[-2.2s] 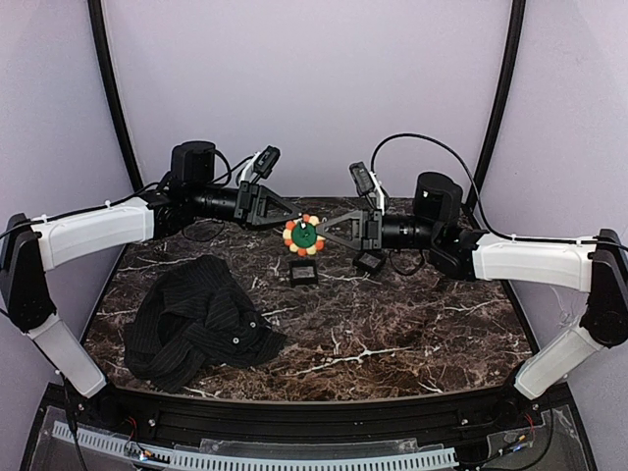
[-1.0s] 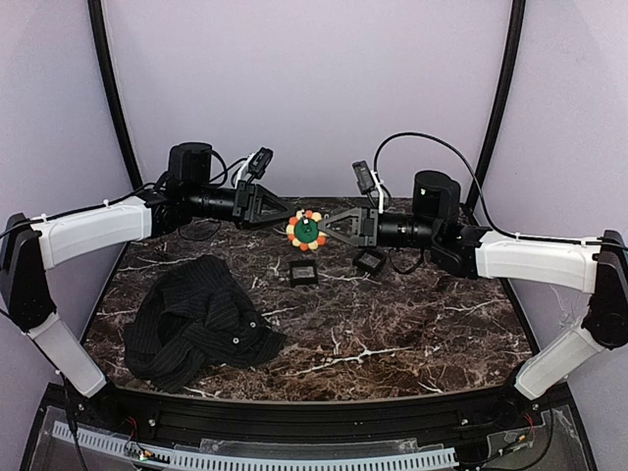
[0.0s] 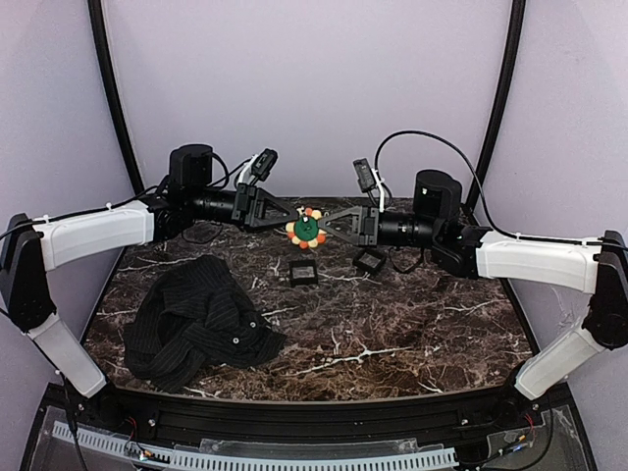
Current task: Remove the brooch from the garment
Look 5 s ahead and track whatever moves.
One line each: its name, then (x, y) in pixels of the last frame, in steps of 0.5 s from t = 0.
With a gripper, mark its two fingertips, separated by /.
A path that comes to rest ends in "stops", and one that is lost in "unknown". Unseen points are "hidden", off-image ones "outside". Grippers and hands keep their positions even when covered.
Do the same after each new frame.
right gripper: (318, 225)/(319, 222) (318, 223)/(319, 220) (314, 223)/(316, 217) stops

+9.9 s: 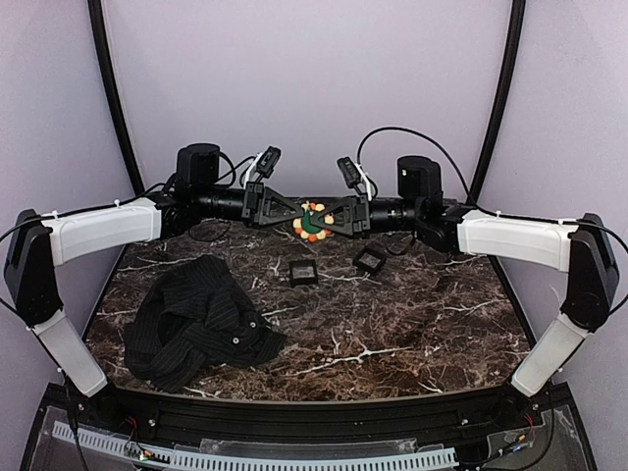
orange and yellow flower brooch: (313, 222) (312, 223) (313, 223) (310, 224) (310, 225) (309, 226) (307, 229) (304, 235) (301, 241) (296, 246) hidden
left gripper: (303, 214)/(304, 211) (302, 215)/(303, 212) (303, 215)/(304, 212) (303, 216)/(304, 213) (302, 216)/(303, 213) (301, 217)/(302, 214) (299, 219)/(300, 216) (299, 226)/(300, 222) (297, 232)/(298, 228) stops
right gripper: (310, 221)/(312, 218) (309, 222)/(311, 219) (309, 221)/(311, 218) (317, 220)/(319, 215) (331, 218)/(332, 214) (333, 216)/(335, 213) (329, 214)/(331, 211) (312, 230)/(317, 222) (300, 242)/(307, 232) (290, 252)/(299, 241) (298, 249)/(303, 238)

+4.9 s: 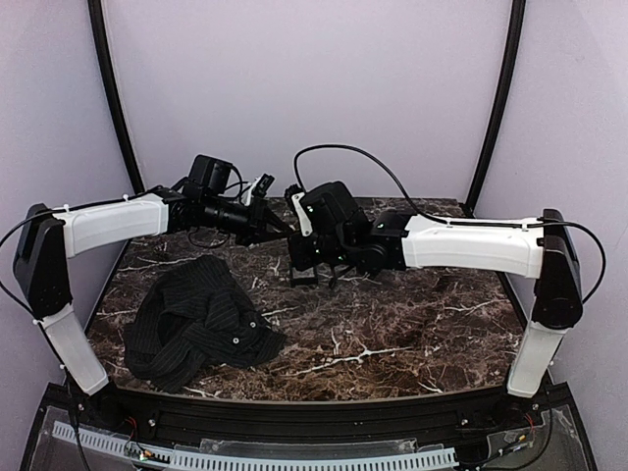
orange and yellow flower brooch: hidden (325, 228) (342, 228) (328, 243) (313, 254) (308, 263) (303, 266) (304, 267) stops
left gripper: (293, 235)/(295, 231) (290, 227)/(292, 223) (274, 224)/(275, 220) (267, 222)/(269, 218) (263, 219)/(265, 215) (261, 217)/(263, 214) (260, 217)/(262, 214) (259, 217)/(261, 213) (244, 219)/(248, 215) (205, 218)/(212, 214) (158, 218)/(166, 216)
right gripper: (294, 251)/(299, 239) (326, 233)/(328, 225) (346, 230)/(347, 226) (333, 243)/(334, 239) (319, 254)/(320, 250) (312, 263)/(314, 259) (307, 266)/(310, 262) (307, 267)/(310, 263) (321, 258)/(323, 252) (351, 245)/(351, 239) (403, 241)/(400, 231)

